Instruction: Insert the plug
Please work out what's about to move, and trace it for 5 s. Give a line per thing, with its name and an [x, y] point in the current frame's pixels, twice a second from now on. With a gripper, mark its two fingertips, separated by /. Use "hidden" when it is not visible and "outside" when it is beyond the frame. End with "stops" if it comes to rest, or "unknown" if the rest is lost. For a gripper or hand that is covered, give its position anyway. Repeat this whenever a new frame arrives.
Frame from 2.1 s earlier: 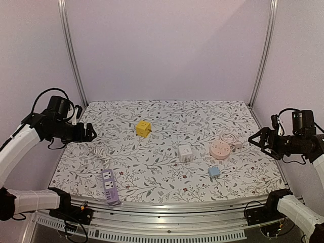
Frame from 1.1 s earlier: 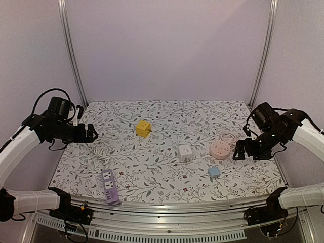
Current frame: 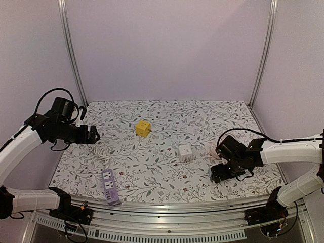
light blue plug adapter: [214, 173] hidden hidden hidden [215, 155] [213, 146] [204, 138] [203, 134] [202, 135] [200, 136] [199, 137]
robot's left gripper: [81, 138]/[100, 137] [81, 137]/[100, 138] [81, 137]/[100, 138] [77, 139]/[97, 138] [83, 134]/[102, 129] [103, 132]/[120, 125] [138, 133]/[152, 124] [176, 130]/[188, 120] [190, 140]/[202, 133] [195, 139]/[203, 134] [198, 138]/[204, 133]
robot's right gripper: [212, 177]/[229, 172] [209, 177]/[222, 173] [211, 176]/[218, 173] [211, 168]/[219, 165] [213, 160]/[220, 157] [212, 154]/[219, 149] [201, 145]/[206, 138] [201, 141]/[205, 133] [200, 143]/[204, 134] [198, 144]/[201, 134] [197, 143]/[200, 133]

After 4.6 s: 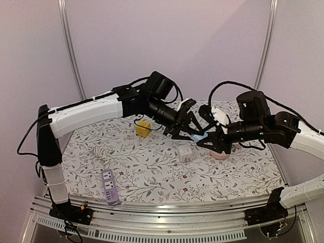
light blue plug adapter: [199, 137] [199, 137] [198, 137] [191, 141] [171, 144] [143, 148] [121, 156] [107, 165] [101, 171] [104, 173] [107, 172]
robot's left gripper: [196, 138]/[204, 133] [198, 138]/[204, 134] [199, 139]/[203, 136] [192, 141]/[197, 139] [174, 138]/[180, 136] [141, 146]/[147, 144] [109, 158]/[115, 156] [104, 164]/[110, 163] [97, 172]/[103, 171] [102, 173]/[107, 172] [105, 172]/[111, 171]
robot's right gripper: [197, 144]/[200, 134] [197, 142]/[200, 133] [195, 145]/[200, 131] [193, 150]/[203, 130] [193, 146]/[206, 129] [201, 136]/[218, 123] [202, 141]/[220, 129] [204, 143]/[222, 130] [204, 144]/[222, 131] [204, 146]/[222, 133] [205, 147]/[223, 134]

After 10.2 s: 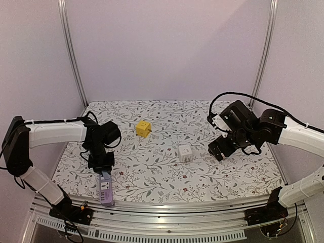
light blue plug adapter: [105, 174] [108, 172] [125, 157] [131, 151] stops
purple power strip: [106, 188] [108, 186] [125, 171] [132, 165] stops
robot's left gripper: [104, 174]/[110, 174] [105, 175]/[110, 174] [125, 157]/[130, 156] [130, 152]/[136, 151] [126, 151]/[142, 149] [113, 133]/[134, 129] [97, 151]/[116, 147] [87, 158]/[102, 153] [84, 152]/[100, 145] [87, 147]/[104, 140] [90, 141]/[109, 136]
robot's right gripper: [209, 151]/[227, 137] [216, 149]/[235, 136] [224, 149]/[244, 136] [225, 150]/[245, 139] [220, 153]/[241, 142] [207, 149]/[227, 140] [189, 147]/[211, 140] [186, 166]/[207, 160] [183, 160]/[203, 153] [180, 159]/[199, 150] [178, 152]/[197, 145]

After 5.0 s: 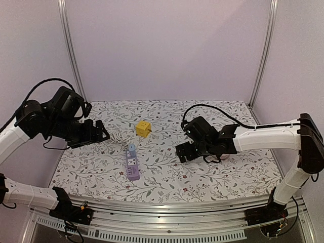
white cube socket adapter: [185, 153] [185, 153] hidden hidden hidden [174, 146] [160, 147] [153, 144] [148, 143] stops
robot's left gripper: [90, 141]/[109, 136] [95, 139]/[114, 135] [100, 139]/[118, 136] [101, 139]/[119, 136] [103, 140]/[120, 137] [112, 134]/[128, 131] [118, 129]/[126, 131] [131, 127]/[134, 131] [138, 132]/[137, 133] [144, 141]/[141, 141] [147, 142]/[145, 142]
robot's right gripper: [178, 153]/[197, 145] [182, 157]/[201, 151] [180, 161]/[198, 156] [179, 160]/[193, 155] [180, 159]/[191, 155] [171, 154]/[180, 150] [160, 153]/[164, 152] [156, 148]/[157, 149] [152, 148]/[152, 149] [150, 151]/[150, 151] [151, 152]/[150, 151]

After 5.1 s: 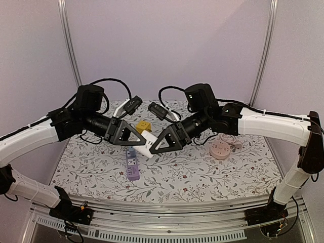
white cube socket adapter: [145, 144] [147, 141] [148, 138] [149, 132] [151, 125] [151, 122] [150, 132] [152, 134] [151, 135] [150, 136] [148, 134]
robot's left gripper: [147, 143]/[145, 142] [147, 140]/[147, 139] [144, 140]/[148, 137] [143, 137]/[149, 128] [147, 128]/[151, 115] [148, 126]/[151, 112] [140, 123]/[146, 105] [125, 110]/[126, 107] [129, 116]/[129, 118] [136, 124]/[138, 127] [143, 127]/[145, 130]
robot's right gripper: [151, 152]/[150, 151] [150, 151]/[150, 147] [152, 154]/[157, 146] [154, 149]/[161, 131] [149, 139]/[157, 120] [149, 130]/[155, 118] [148, 139]/[153, 127] [153, 139]/[155, 133] [153, 140]/[154, 135] [153, 139]/[153, 134] [151, 138]/[150, 133]

